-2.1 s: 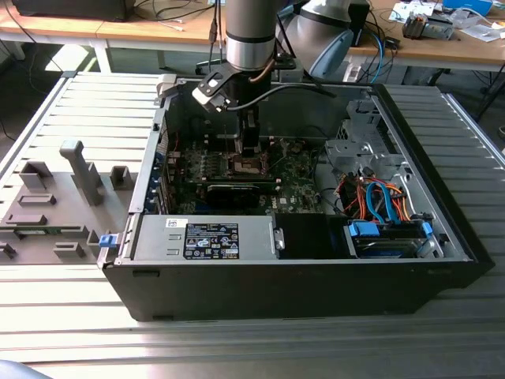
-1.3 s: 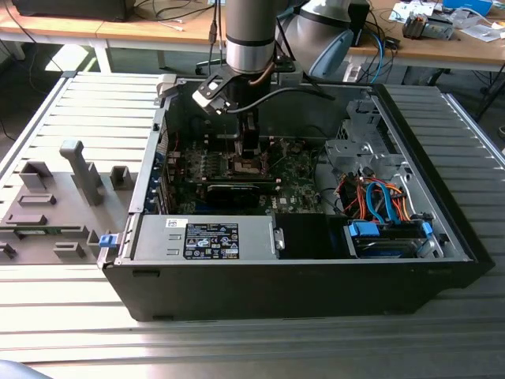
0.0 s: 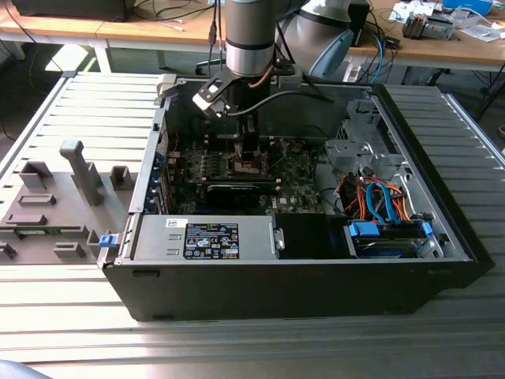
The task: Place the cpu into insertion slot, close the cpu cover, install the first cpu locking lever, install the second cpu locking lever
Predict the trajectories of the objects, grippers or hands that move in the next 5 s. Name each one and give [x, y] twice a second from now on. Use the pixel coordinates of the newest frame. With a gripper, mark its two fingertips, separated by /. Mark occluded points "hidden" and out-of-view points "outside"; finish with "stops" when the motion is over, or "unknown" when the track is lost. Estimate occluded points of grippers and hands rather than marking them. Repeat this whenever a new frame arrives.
gripper: [248, 160]/[246, 146] [248, 160]/[246, 146] [248, 162]/[246, 148] [248, 162]/[246, 148] [248, 162]/[245, 149] [247, 163]/[245, 149] [247, 165]/[245, 151] [247, 166]/[245, 152] [246, 167]/[245, 153] stops

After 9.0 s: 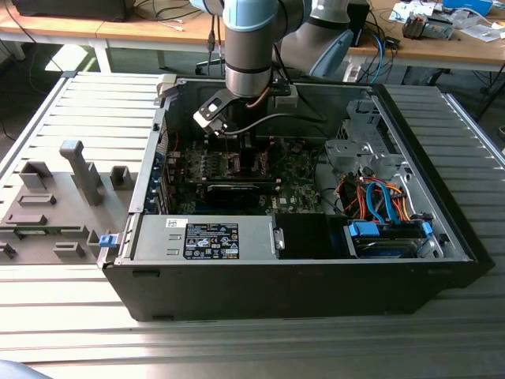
gripper: [246, 174]/[245, 156] [246, 173]/[245, 155] [246, 172]/[245, 154] [247, 167]/[245, 149] [246, 165]/[245, 151] [246, 161]/[246, 157] [245, 162]/[245, 161] [247, 164]/[247, 164] [248, 146]/[248, 145] [249, 137]/[249, 137] [249, 133]/[249, 133]

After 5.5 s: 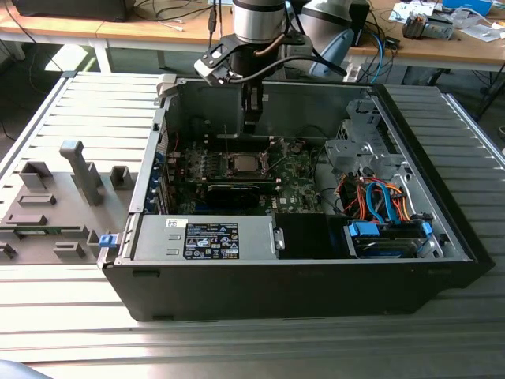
gripper: [249, 133]/[249, 133] [249, 133]/[249, 133] [250, 133]/[250, 133] [250, 134]/[250, 133] [251, 134]/[251, 133] [252, 134]/[251, 134] [253, 134]/[253, 134] [254, 134]/[254, 134] [254, 132]/[254, 131] [255, 126]/[255, 126] [256, 117]/[256, 117]

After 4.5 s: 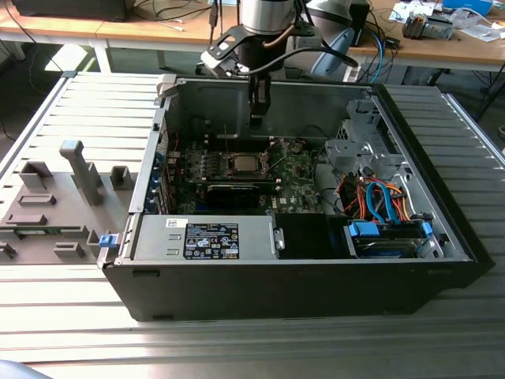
gripper: [255, 126]/[255, 126] [256, 117]/[256, 117] [257, 110]/[257, 110] [257, 110]/[257, 110] [257, 110]/[257, 109] [258, 110]/[258, 110] [262, 110]/[262, 110] [266, 110]/[266, 110] [272, 111]/[272, 111] [276, 112]/[276, 112] [280, 114]/[280, 114]

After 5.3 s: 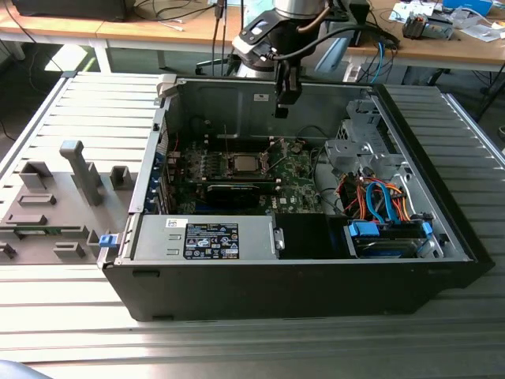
gripper: [280, 117]/[280, 117] [280, 122]/[280, 122] [279, 125]/[279, 125] [279, 128]/[279, 128] [279, 130]/[279, 130] [279, 130]/[279, 130] [279, 131]/[279, 130] stops

